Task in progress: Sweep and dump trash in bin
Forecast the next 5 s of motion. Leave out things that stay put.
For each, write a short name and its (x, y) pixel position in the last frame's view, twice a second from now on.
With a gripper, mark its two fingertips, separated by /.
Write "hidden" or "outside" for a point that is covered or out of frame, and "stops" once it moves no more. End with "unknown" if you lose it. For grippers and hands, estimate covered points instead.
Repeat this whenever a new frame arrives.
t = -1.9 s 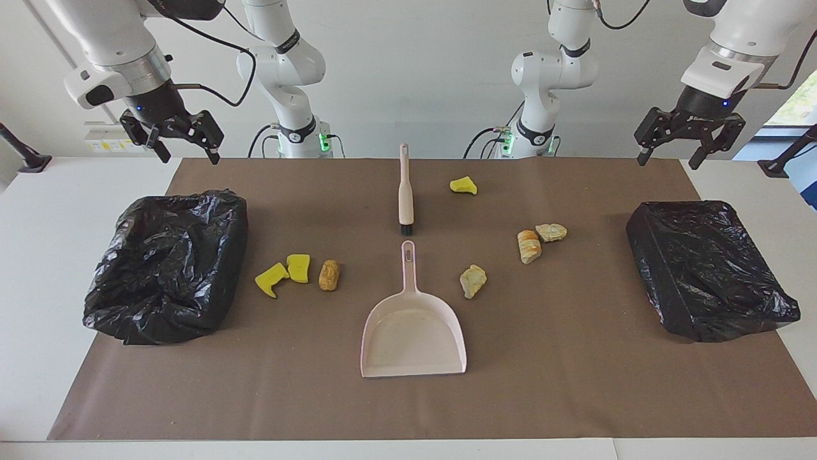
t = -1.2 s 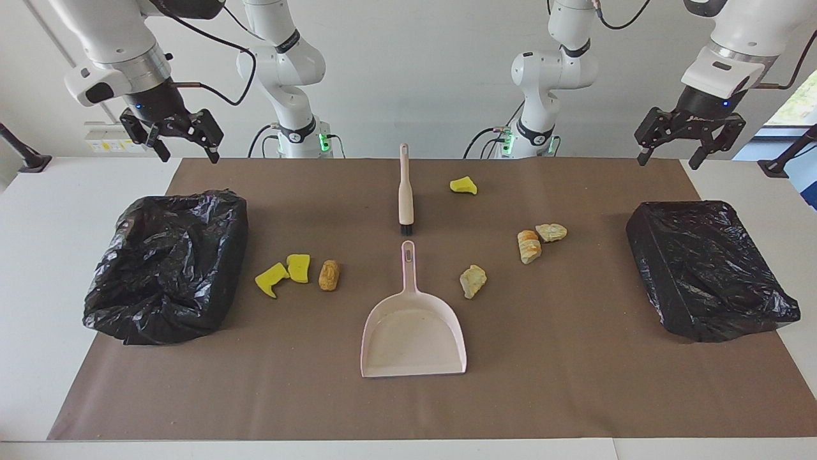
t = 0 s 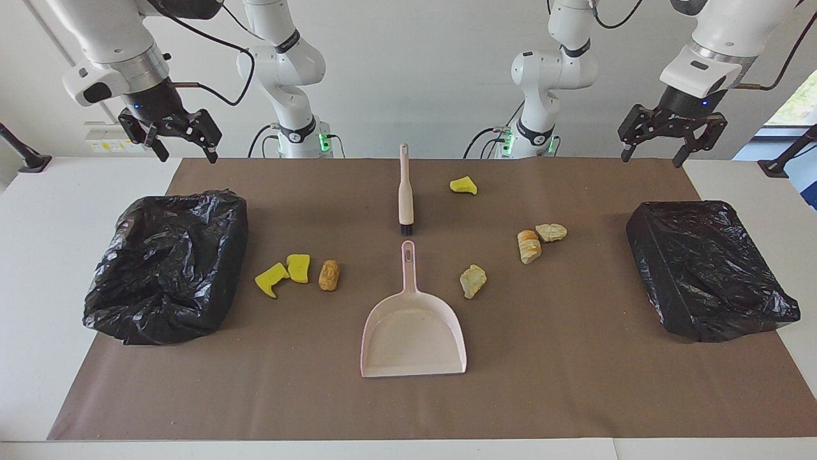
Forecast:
beige hand brush: (406, 195) (406, 195) (406, 195) (406, 195) (406, 195) (406, 195) (406, 195) (406, 195) (406, 195) (408, 195) (423, 193)
robot's left gripper: (627, 159)/(675, 164) (614, 157)/(663, 163) (606, 156)/(655, 163) (556, 147)/(604, 155) (502, 138)/(544, 145) (435, 144)/(471, 149) (401, 152)/(433, 156) (393, 156)/(423, 160) (390, 167)/(418, 171) (402, 171)/(412, 172) (412, 167)/(420, 167)
robot's right gripper: (168, 159)/(213, 160) (168, 159)/(213, 160) (167, 159)/(212, 160) (171, 159)/(217, 160) (172, 158)/(218, 160) (191, 168)/(234, 169) (193, 168)/(235, 169) (193, 169)/(235, 170) (213, 195)/(256, 195) (237, 222)/(277, 222) (268, 223)/(308, 223)

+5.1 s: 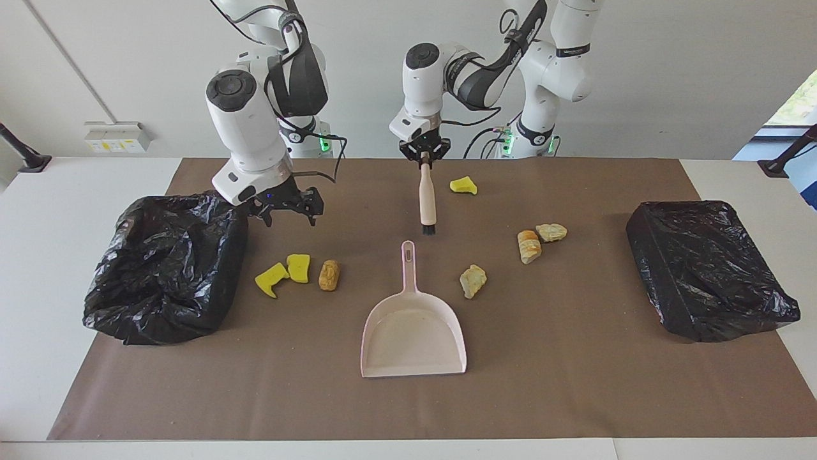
pink dustpan: (412, 327) (412, 327) (412, 327) (412, 327) (412, 327) (415, 327) (418, 325) (405, 299) (393, 269) (393, 248) (403, 246)
beige hand brush: (426, 193) (481, 209) (536, 217) (559, 213) (570, 208) (567, 205) (546, 209) (530, 218) (522, 227) (520, 235) (507, 240)
orange striped croissant piece: (529, 245) (529, 245) (529, 245) (529, 245) (529, 245) (529, 245) (519, 249) (508, 255) (501, 260) (497, 265) (487, 270)
small pale bread piece: (551, 233) (551, 233) (551, 233) (551, 233) (551, 233) (551, 233) (531, 232) (514, 234) (505, 239) (502, 243) (490, 248)
robot's left gripper: (421, 168)/(430, 167) (467, 181)/(476, 180) (518, 188)/(527, 186) (542, 185)/(551, 183) (554, 180)/(562, 177) (551, 179)/(559, 176) (530, 180)/(538, 178) (512, 191)/(521, 190) (508, 201)/(516, 200) (506, 208)/(514, 207) (494, 215)/(503, 214)
robot's right gripper: (272, 224)/(312, 223) (309, 235)/(348, 233) (358, 255)/(396, 251) (387, 263)/(422, 257) (386, 265)/(421, 260) (393, 267)/(414, 264) (397, 267)/(409, 265) (378, 244)/(390, 241) (343, 201)/(355, 195) (328, 219)/(334, 210) (350, 227)/(354, 218)

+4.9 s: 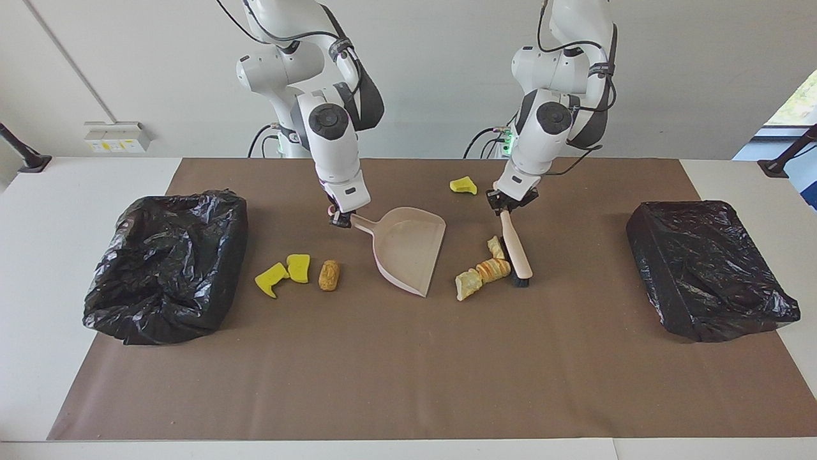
beige hand brush: (513, 240) (482, 237) (443, 220) (465, 233) (493, 257) (477, 282) (454, 260) (443, 240) (432, 236) (447, 224) (479, 195)
orange striped croissant piece: (493, 270) (462, 272) (428, 267) (426, 268) (425, 268) (424, 267) (416, 258) (401, 245) (394, 239) stops
small pale bread piece: (495, 248) (466, 245) (424, 227) (420, 227) (417, 227) (417, 228) (416, 229) (414, 228) (414, 229) (407, 219) (406, 217)
pale yellowish bread chunk: (468, 284) (449, 294) (443, 298) (443, 298) (443, 298) (441, 295) (431, 276) (416, 260) (404, 258) (411, 257) (412, 255)
robot's left gripper: (498, 214)/(506, 213) (472, 210)/(481, 210) (438, 191)/(447, 192) (441, 189)/(450, 190) (497, 226)/(506, 229) (487, 255)/(496, 259) (471, 232)/(479, 237) (456, 208)/(464, 212) (445, 206)/(453, 210) (453, 193)/(462, 196) (472, 163)/(481, 163)

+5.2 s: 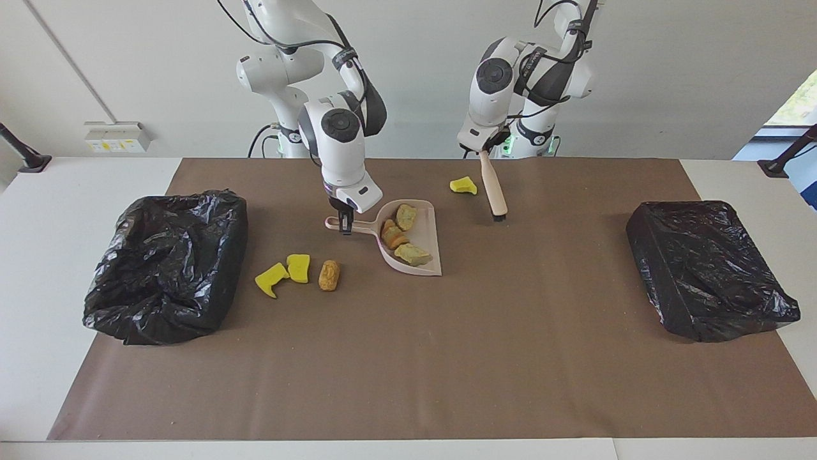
beige hand brush: (492, 183) (482, 162) (462, 165) (455, 195) (442, 208) (431, 210) (419, 210) (417, 206) (421, 200) (424, 193) (428, 187)
yellow sponge scrap: (463, 185) (463, 185) (462, 188) (446, 213) (433, 224) (422, 225) (412, 225) stops
robot's left gripper: (477, 152)/(486, 151) (458, 136)/(465, 133) (436, 149)/(442, 144) (431, 182)/(437, 177) (419, 187)/(426, 184) (409, 183)/(417, 181) (400, 182)/(408, 181) (399, 178)/(407, 177) (405, 172)/(413, 171) (408, 162)/(416, 161) (409, 156)/(418, 155)

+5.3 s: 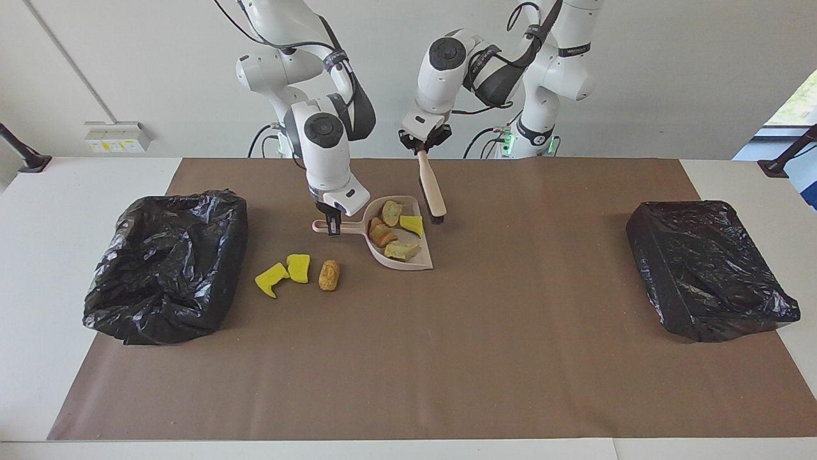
pink dustpan: (389, 233) (370, 237) (327, 246) (267, 253) (195, 239) (151, 232) (132, 233) (128, 237) (121, 238) (115, 226) (119, 218)
yellow sponge scrap: (411, 225) (395, 231) (357, 240) (300, 249) (230, 236) (190, 229) (177, 233) (180, 234) (182, 240) stops
orange striped croissant piece: (380, 233) (362, 237) (319, 241) (261, 245) (189, 232) (148, 226) (136, 229) (149, 236) (157, 238) (165, 235) (167, 236)
small pale bread piece: (391, 212) (374, 217) (339, 223) (287, 229) (219, 215) (177, 209) (165, 214) (166, 215) (181, 219) stops
pale yellowish bread chunk: (401, 250) (381, 256) (334, 265) (267, 272) (193, 260) (158, 252) (149, 255) (170, 259) (178, 268) (181, 265) (188, 273)
robot's left gripper: (416, 153)/(425, 152) (422, 146)/(430, 145) (413, 145)/(421, 144) (413, 146)/(421, 146) (413, 147)/(421, 147) (413, 148)/(421, 148) (407, 150)/(430, 149) (408, 162)/(437, 163) (426, 179)/(458, 180) (465, 183)/(503, 186) (519, 182)/(561, 184)
robot's right gripper: (335, 235)/(334, 226) (313, 237)/(314, 227) (264, 233)/(268, 222) (198, 230)/(205, 220) (128, 215)/(137, 204) (64, 207)/(72, 196) (49, 215)/(55, 204) (45, 223)/(48, 210) (43, 227)/(44, 213) (29, 209)/(30, 194) (46, 199)/(46, 184)

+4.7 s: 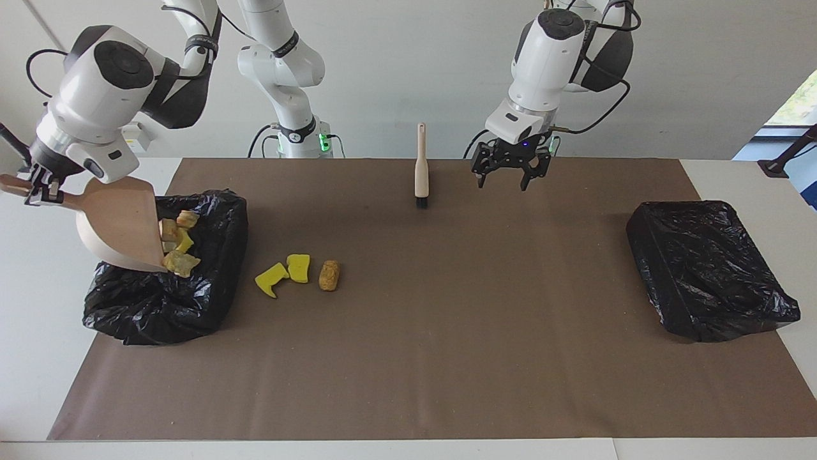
pink dustpan: (112, 221) (123, 216) (161, 209) (247, 237) (322, 258) (363, 271) (389, 280) (414, 290) (424, 296) stops
pale yellowish bread chunk: (181, 263) (192, 278) (185, 288) stops
robot's left gripper: (485, 186)/(524, 188) (543, 173)/(588, 177) (589, 150)/(637, 155) (605, 149)/(654, 154) (606, 148)/(655, 153) (605, 147)/(654, 152) (604, 146)/(653, 150) (601, 145)/(650, 150) (579, 169)/(628, 177) (546, 207)/(592, 218) (510, 226)/(553, 237)
robot's right gripper: (32, 202)/(33, 188) (50, 194)/(50, 180) (77, 165)/(84, 153) (172, 185)/(184, 176) (274, 194)/(287, 189) (358, 219)/(371, 216) (389, 223)/(401, 222) (409, 231)/(421, 231) (416, 239)/(428, 239) (381, 237)/(416, 238) (322, 224)/(362, 226)

